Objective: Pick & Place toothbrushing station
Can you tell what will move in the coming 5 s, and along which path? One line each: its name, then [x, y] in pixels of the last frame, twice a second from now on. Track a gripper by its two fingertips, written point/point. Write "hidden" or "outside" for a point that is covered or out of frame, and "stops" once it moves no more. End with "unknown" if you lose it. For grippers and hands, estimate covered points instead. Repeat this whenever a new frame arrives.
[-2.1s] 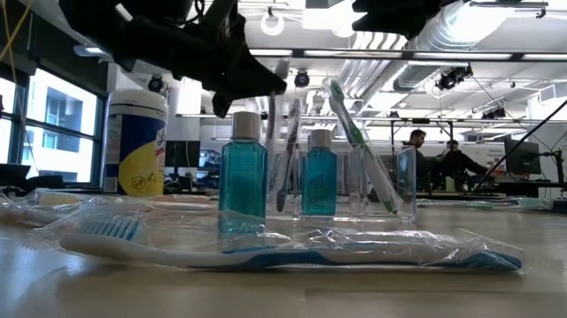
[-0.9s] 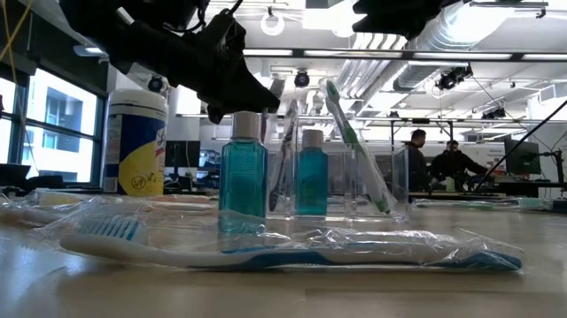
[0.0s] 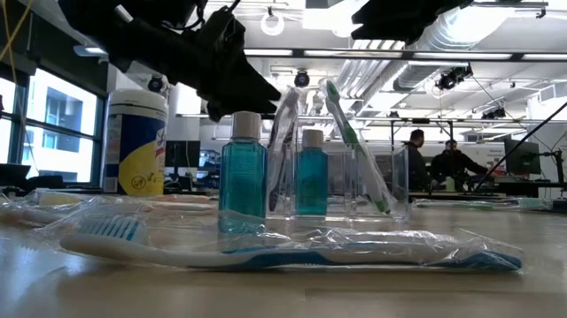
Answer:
dark green wrapped toothbrush: [16, 215] [16, 215] [16, 215] [16, 215] [16, 215] [16, 215] [16, 215] [16, 215] [16, 215] [13, 211] [25, 158]
robot's left gripper: [274, 108]/[278, 96] [258, 95]/[261, 82] [192, 101]/[187, 83] [96, 91]/[69, 62] outside outside outside outside outside outside outside

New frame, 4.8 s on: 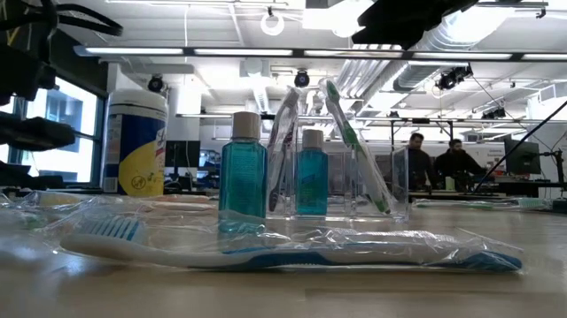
dark green wrapped toothbrush: [11, 208] [46, 81] [186, 27] [261, 10] [320, 5] [344, 6] [351, 8] [346, 9] [344, 9] [347, 9] [369, 10]
robot's left gripper: outside [52, 85]/[52, 85] [188, 7]/[188, 7] outside outside outside outside outside outside outside outside
robot's right gripper: [358, 24]/[354, 40] [357, 21]/[353, 39] outside/[345, 11] outside outside outside outside outside outside outside outside

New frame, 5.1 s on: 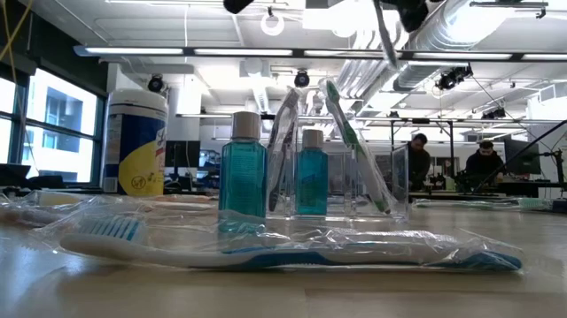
dark green wrapped toothbrush: [378, 11] [401, 15] [413, 19] [379, 48] [364, 97] [366, 119] [368, 140] stops
robot's left gripper: outside outside/[253, 3] [239, 44]/[235, 41] [222, 88]/[218, 85] [227, 99]/[225, 95] [231, 96]/[230, 91] [232, 95]/[231, 89] [231, 95]/[231, 90] [230, 97]/[229, 92] stops
robot's right gripper: outside outside outside [370, 27]/[369, 29] [352, 73]/[351, 74] [349, 106]/[348, 108] [350, 118]/[350, 122] [352, 118]/[350, 128] [358, 110]/[355, 125] [389, 86]/[383, 99] [435, 121]/[447, 128]

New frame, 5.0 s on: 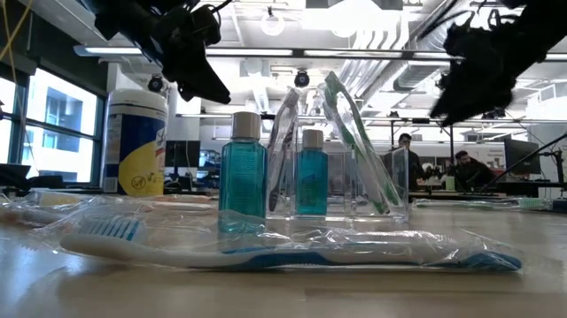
mint green wrapped toothbrush: [482, 204] [482, 204] [482, 204] [482, 204] [482, 204] [482, 204] [481, 204] [480, 205] [469, 183] [426, 114] [389, 51]
robot's left gripper: [228, 99]/[227, 93] [223, 102]/[221, 96] [222, 101]/[220, 94] [222, 101]/[220, 94] [219, 103]/[217, 97] [219, 104]/[217, 97] [219, 104]/[217, 97] [219, 104]/[217, 97] [219, 104]/[218, 97] [219, 104]/[219, 96] [234, 73]/[232, 62]
robot's right gripper: [431, 117]/[441, 125] [471, 152]/[491, 155] [479, 177]/[502, 179] [464, 178]/[481, 177] [481, 195]/[497, 190] [496, 216]/[509, 209] [493, 215]/[503, 210] [494, 214]/[494, 213] [489, 183]/[489, 183] [450, 118]/[450, 118] [395, 41]/[395, 41]

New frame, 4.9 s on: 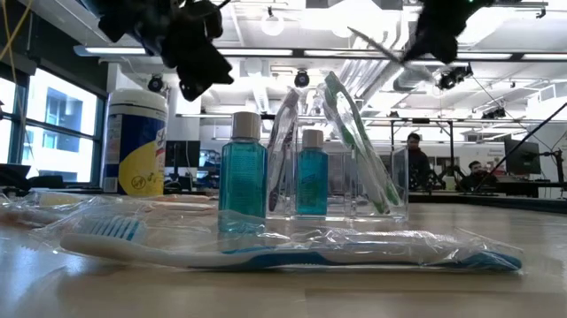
mint green wrapped toothbrush: [392, 57] [376, 27] [359, 2] hidden hidden hidden hidden hidden hidden [255, 3] [258, 4]
robot's left gripper: [231, 80]/[229, 69] [245, 20]/[241, 5] [252, 5]/outside [260, 7]/outside [268, 7]/outside outside outside outside outside outside outside
robot's right gripper: [402, 60]/[402, 60] outside outside outside outside outside outside outside outside outside outside

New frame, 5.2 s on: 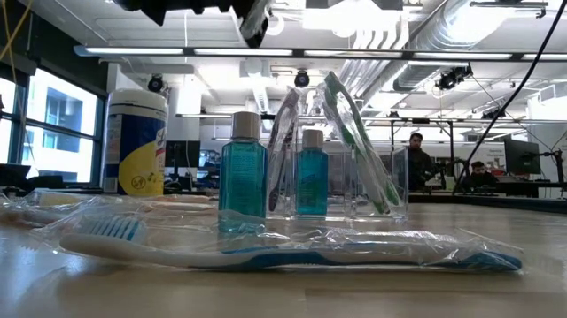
mint green wrapped toothbrush: [260, 4] [266, 11] [256, 26] [238, 24] [252, 52] [264, 78] [267, 99] [269, 115] [269, 132] [273, 136] [277, 137]
robot's left gripper: outside outside [276, 14]/[275, 10] [252, 13]/[251, 8] [267, 38]/[265, 34] [279, 69]/[277, 66] [280, 95]/[278, 92] [278, 116]/[276, 113] [277, 130]/[275, 126] [277, 136]/[274, 132] [281, 137]/[278, 132]

